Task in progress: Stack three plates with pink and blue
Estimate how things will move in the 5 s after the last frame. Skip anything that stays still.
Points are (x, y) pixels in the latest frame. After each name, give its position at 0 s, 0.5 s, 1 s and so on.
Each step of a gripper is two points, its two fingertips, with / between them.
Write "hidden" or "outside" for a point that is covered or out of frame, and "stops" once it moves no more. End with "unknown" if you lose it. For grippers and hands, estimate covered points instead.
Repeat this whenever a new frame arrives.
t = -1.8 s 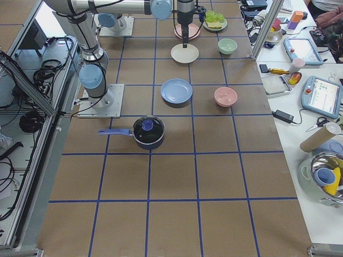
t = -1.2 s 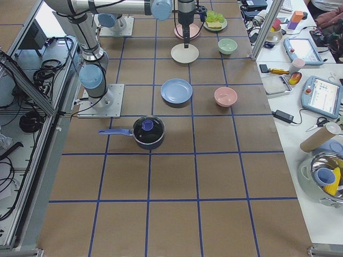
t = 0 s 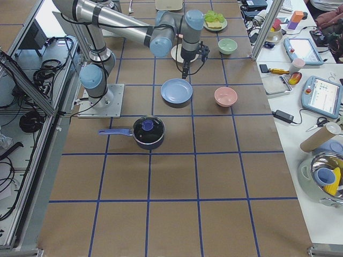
blue plate: (176, 91) (176, 91) (176, 91) (176, 91) (176, 91) (178, 89) (181, 85) (183, 81) stops
robot's left gripper: outside outside outside outside outside outside outside/(182, 6) (183, 22)/(185, 29) (182, 33)/(183, 39) (183, 38)/(183, 39) (186, 34)/(186, 35)
robot's right gripper: (186, 64)/(184, 76) (182, 85)/(180, 96) (178, 94)/(176, 104) (176, 100)/(175, 105) (176, 100)/(175, 104) (176, 101)/(176, 102) (181, 98)/(181, 98) (184, 92)/(184, 93) stops

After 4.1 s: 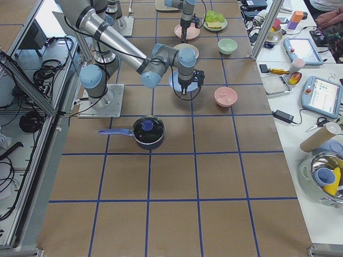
blue plate: (184, 81) (185, 81) (185, 80) (185, 80) (186, 80) (186, 80) (187, 76) (189, 67) (189, 57) (188, 49) (186, 51)
pink plate: (187, 31) (187, 31) (188, 31) (186, 37) (184, 45) (185, 49) (185, 52) stops
robot's left gripper: (182, 34)/(183, 40) (184, 37)/(184, 38) (187, 34)/(187, 35) (186, 42)/(186, 42) (185, 53)/(185, 54) (186, 51)/(187, 57) (190, 30)/(191, 39) (182, 4)/(184, 11) outside/(179, 0) outside outside
robot's right gripper: (184, 91)/(184, 92) (184, 91)/(184, 92) (185, 91)/(185, 92) (186, 91)/(186, 91) (186, 91)/(186, 92) (186, 92)/(186, 92) (186, 88)/(186, 88) (186, 74)/(186, 74) (185, 58)/(185, 58) (183, 56)/(183, 56) (181, 55)/(181, 55)

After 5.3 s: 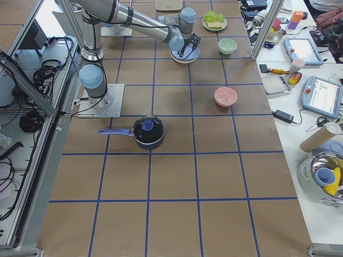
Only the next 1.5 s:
robot's right gripper: (182, 54)/(181, 57) (192, 54)/(190, 61) (195, 47)/(196, 57) (187, 36)/(189, 46)

